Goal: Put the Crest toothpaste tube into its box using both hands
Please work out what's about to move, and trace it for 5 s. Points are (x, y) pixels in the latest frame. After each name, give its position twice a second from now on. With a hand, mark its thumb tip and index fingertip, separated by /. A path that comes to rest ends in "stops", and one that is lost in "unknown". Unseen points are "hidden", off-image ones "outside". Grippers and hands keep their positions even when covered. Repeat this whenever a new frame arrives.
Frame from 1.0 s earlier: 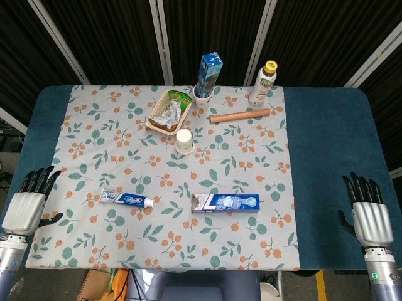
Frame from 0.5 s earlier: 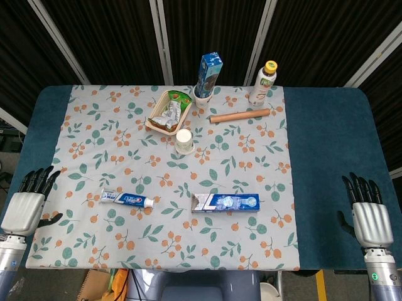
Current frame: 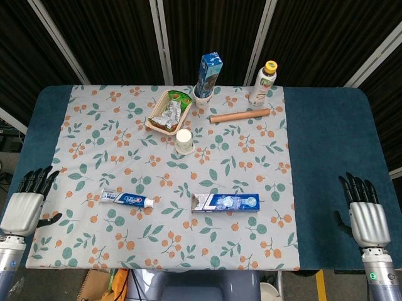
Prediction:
Crest toothpaste tube: (127, 199) (127, 199) (127, 199) (127, 199) (127, 199) (127, 199) (127, 199) (127, 199) (128, 201) (140, 183) (163, 167)
blue toothpaste box: (225, 203) (225, 203) (225, 203) (225, 204) (225, 206) (229, 198) (238, 191) (241, 191) (244, 189) (250, 187) (250, 187)
left robot hand: (62, 214)/(59, 171) (62, 214)/(59, 171) (61, 213)/(58, 170) (61, 213)/(57, 170) (62, 213)/(58, 169) (70, 203)/(72, 174) (104, 202)/(109, 182) (110, 205)/(116, 187) (112, 206)/(117, 194) (120, 188)/(126, 176) (141, 168)/(150, 156)
right robot hand: (336, 211)/(340, 176) (284, 210)/(279, 175) (238, 216)/(229, 183) (224, 215)/(217, 187) (224, 216)/(220, 196) (229, 207)/(225, 186) (241, 201)/(238, 180) (243, 201)/(241, 179) (247, 200)/(245, 178) (252, 197)/(251, 176) (252, 198)/(251, 176)

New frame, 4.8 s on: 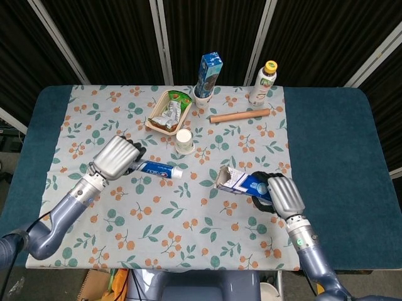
Crest toothpaste tube: (154, 168) (178, 166) (197, 166) (220, 169) hidden hidden hidden hidden hidden hidden hidden
blue toothpaste box: (251, 186) (249, 188) (250, 188) (253, 186) (260, 186) (269, 177) (283, 162) (304, 152) (319, 145) (304, 158) (262, 192)
left robot hand: (130, 172)/(139, 158) (157, 162)/(167, 152) (178, 160)/(187, 151) (204, 166)/(215, 157) (245, 171)/(258, 161) (275, 160)/(301, 136) (241, 160)/(274, 137) (155, 196)/(174, 167) (87, 225)/(95, 191) (88, 226)/(95, 191) (83, 222)/(88, 186)
right robot hand: (253, 197)/(252, 176) (250, 199)/(250, 177) (252, 199)/(251, 177) (254, 197)/(254, 175) (256, 192)/(261, 169) (266, 186)/(276, 162) (280, 173)/(294, 153) (297, 164)/(316, 148) (310, 157)/(333, 143) (297, 167)/(315, 150) (262, 203)/(267, 183)

